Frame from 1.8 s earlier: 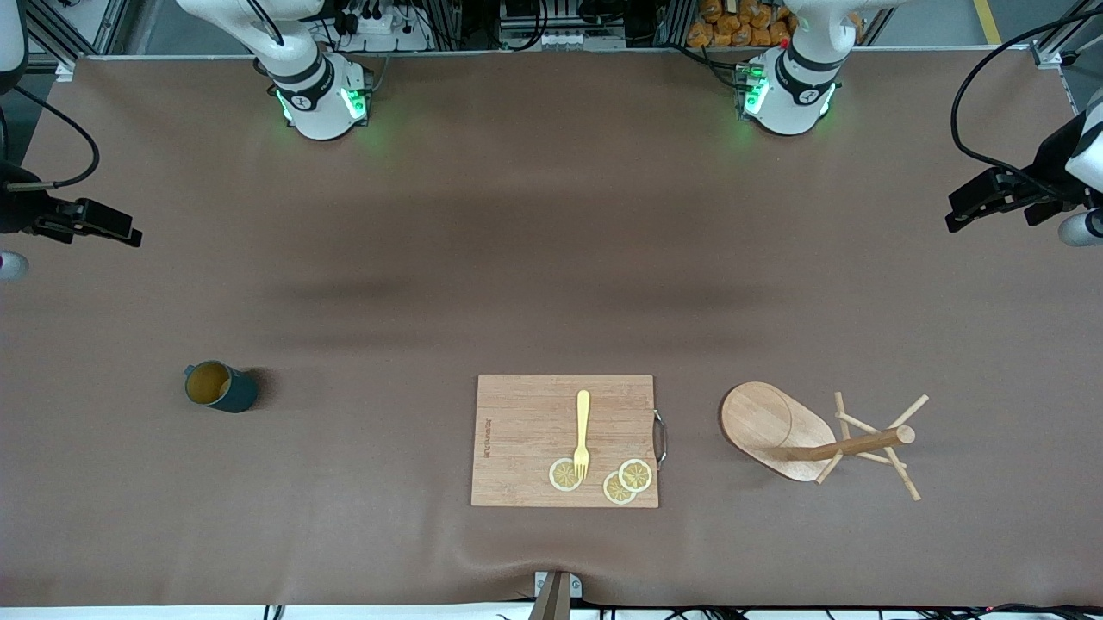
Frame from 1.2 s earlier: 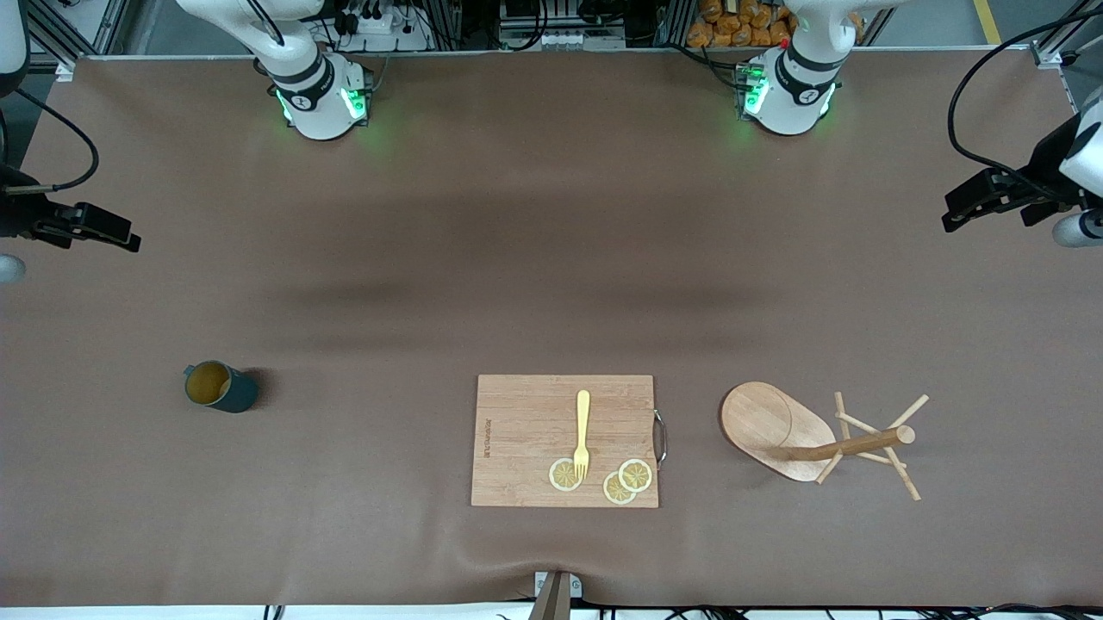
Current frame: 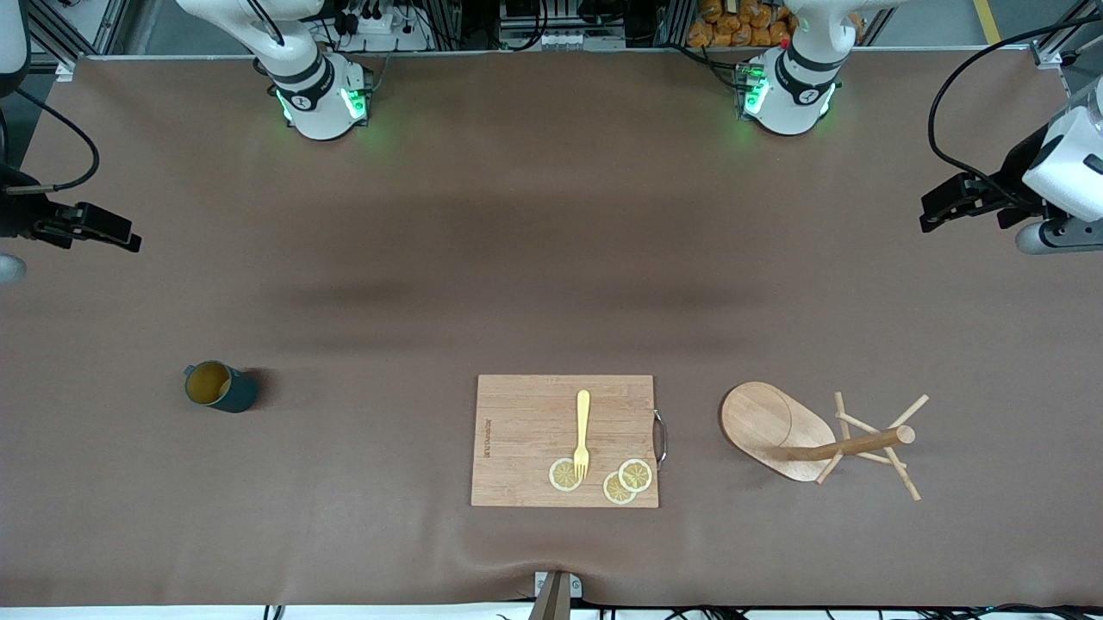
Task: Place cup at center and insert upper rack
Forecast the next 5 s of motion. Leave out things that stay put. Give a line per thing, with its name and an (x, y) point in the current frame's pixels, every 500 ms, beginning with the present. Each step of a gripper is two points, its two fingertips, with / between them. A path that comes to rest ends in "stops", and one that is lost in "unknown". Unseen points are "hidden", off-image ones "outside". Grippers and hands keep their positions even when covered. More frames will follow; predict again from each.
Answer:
dark teal cup: (221, 386) (221, 386) (221, 386) (221, 386) (221, 386) (221, 386) (221, 386) (223, 392) (239, 401) (266, 408) (381, 365)
robot's right gripper: (74, 242)/(136, 245) (75, 241)/(137, 243) (80, 255)/(141, 258) (131, 333)/(187, 335) (177, 375)/(228, 375) (199, 389)/(247, 388) (210, 390)/(255, 387) (232, 390)/(240, 388) (235, 393)/(237, 392) (274, 404)/(276, 403) (397, 362)/(399, 362)

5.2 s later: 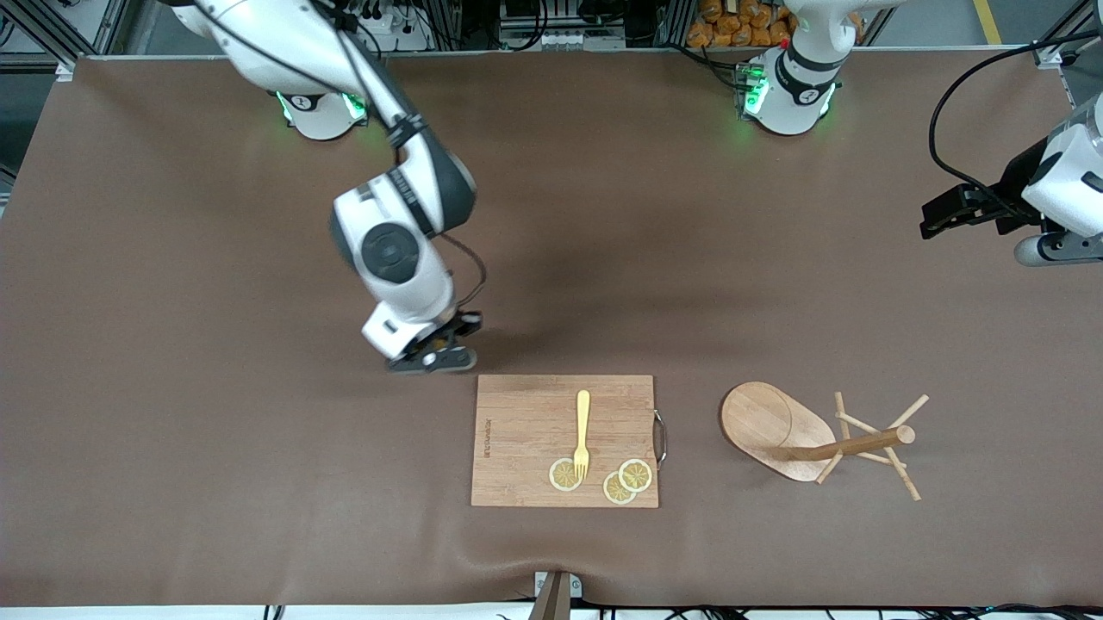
dark teal cup: (434, 343) (519, 279) (547, 247) stops
robot's left gripper: (926, 233)/(995, 228) (925, 233)/(995, 228) (926, 234)/(996, 228) (927, 234)/(997, 228) (928, 234)/(997, 228) (928, 234)/(997, 228) (928, 234)/(997, 228) (905, 237)/(970, 222) (826, 229)/(886, 205) (715, 216)/(768, 182) (616, 201)/(662, 161)
robot's right gripper: (450, 336)/(452, 336) (532, 274)/(534, 274) (570, 232)/(572, 232) (572, 238)/(574, 238) (569, 241)/(578, 244) (569, 237)/(612, 245) (531, 243)/(583, 254) (329, 247)/(392, 252) (149, 285)/(215, 283) (63, 291)/(129, 290) (54, 301)/(120, 300)

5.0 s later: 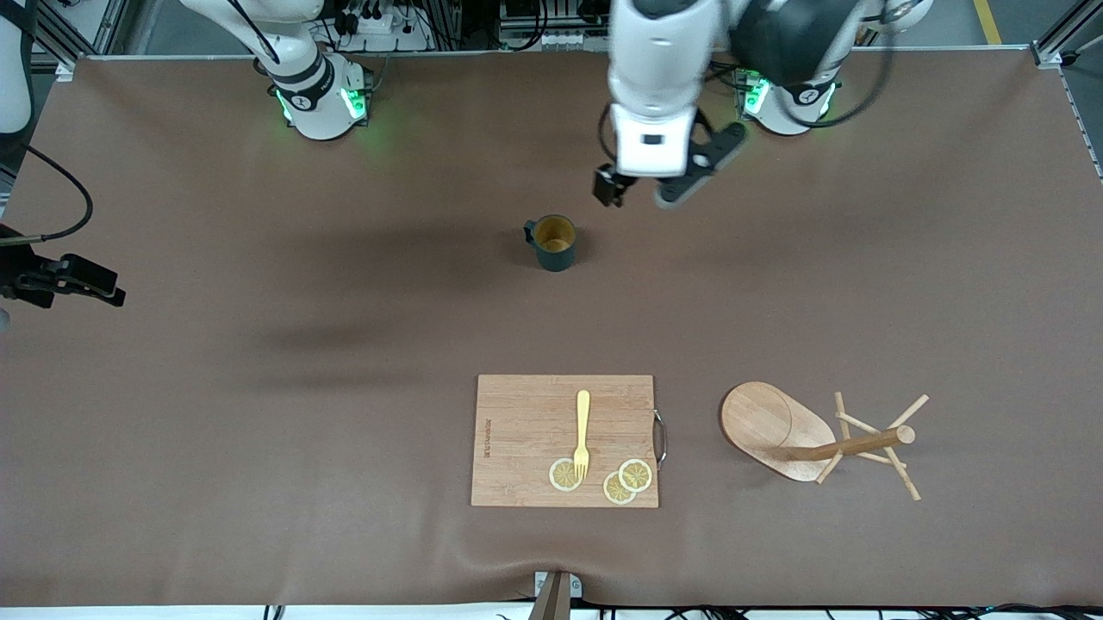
robot's left gripper: (617, 201)/(662, 162) (545, 192)/(583, 153) (512, 200)/(545, 164) (494, 221)/(526, 188) (493, 235)/(521, 204) (501, 243)/(528, 213) (510, 246)/(534, 217) (526, 239)/(532, 232) (526, 239)/(532, 233) (519, 237)/(525, 231) (508, 244)/(516, 237)
robot's right gripper: (54, 301)/(120, 300) (51, 300)/(116, 300) (54, 297)/(118, 298) (65, 286)/(127, 290) (78, 283)/(140, 285) (84, 283)/(146, 285) (84, 283)/(146, 285) (88, 284)/(151, 285) stops

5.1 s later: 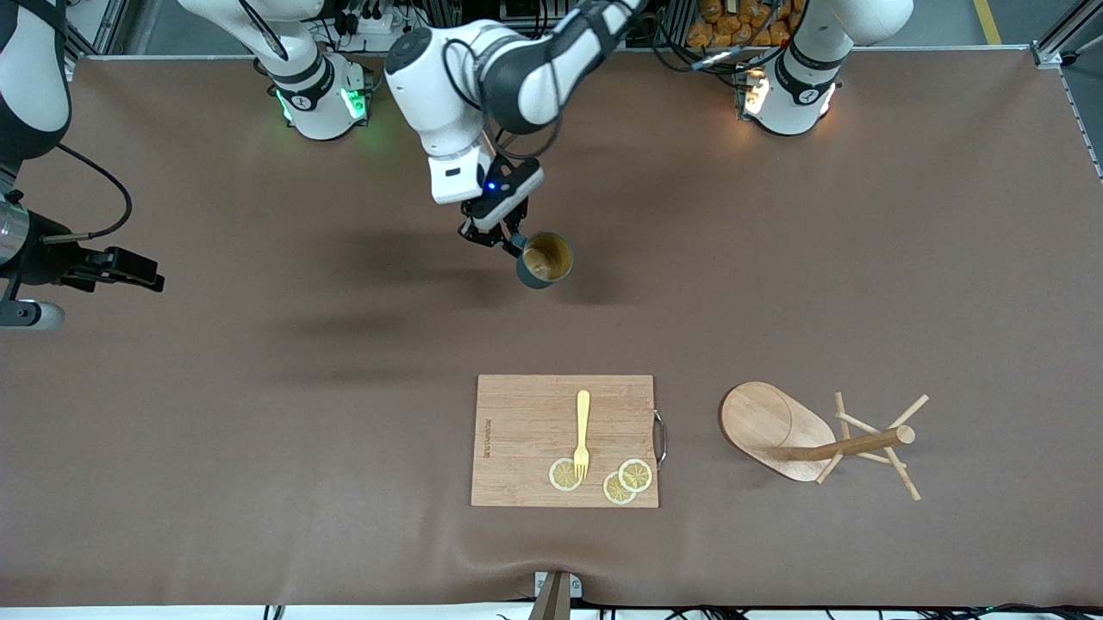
dark teal cup: (543, 260) (589, 295) (647, 331) (725, 368) (774, 386) (796, 382) (816, 391) (830, 397) (843, 404) (851, 409) (846, 413)
robot's left gripper: (509, 249)/(516, 242) (540, 277)/(548, 269) (621, 314)/(629, 305) (722, 347)/(725, 336) (792, 370)/(789, 358) (822, 368)/(819, 358) (846, 376)/(842, 367) (863, 383)/(858, 374) (882, 390)/(875, 381) (890, 394)/(883, 386) (892, 398)/(878, 382)
robot's right gripper: (96, 285)/(159, 285) (93, 285)/(156, 284) (81, 277)/(143, 280) (90, 263)/(150, 269) (92, 262)/(152, 268) stops

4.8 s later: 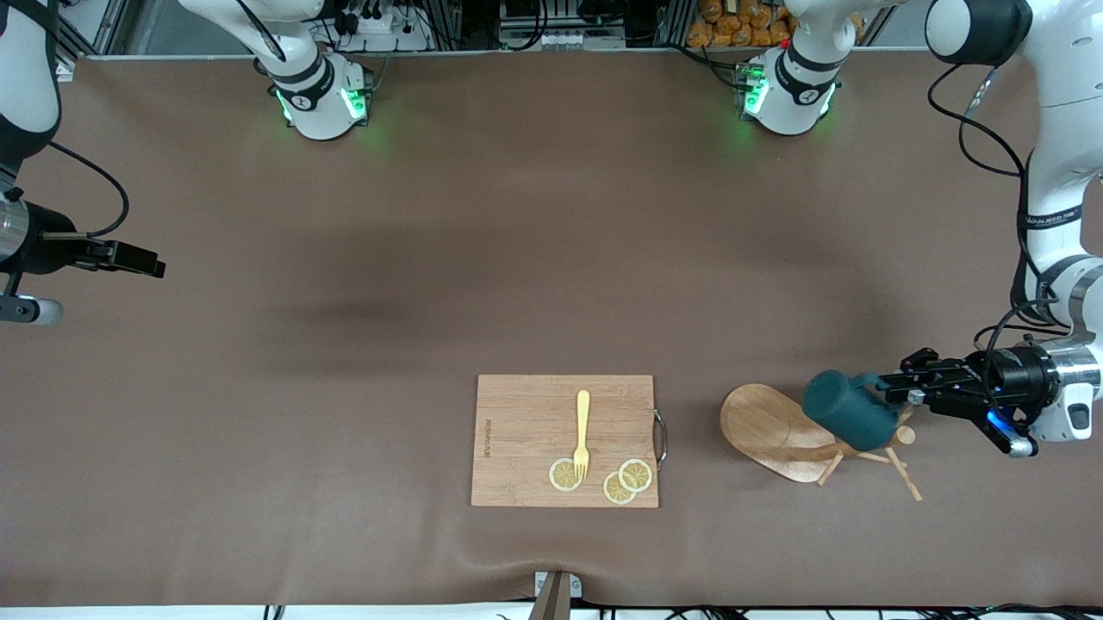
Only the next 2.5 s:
dark teal cup: (851, 410) (840, 416) (838, 422) stops
robot's left gripper: (889, 395)/(880, 385) (903, 406)/(876, 375) (913, 403)/(881, 366) (911, 368)/(906, 340) (913, 305)/(957, 290) (936, 248)/(1006, 242)
robot's right gripper: (100, 264)/(160, 270) (103, 264)/(163, 270) (111, 264)/(171, 271) (95, 279)/(157, 286) (82, 287)/(144, 294) (82, 287)/(144, 294)

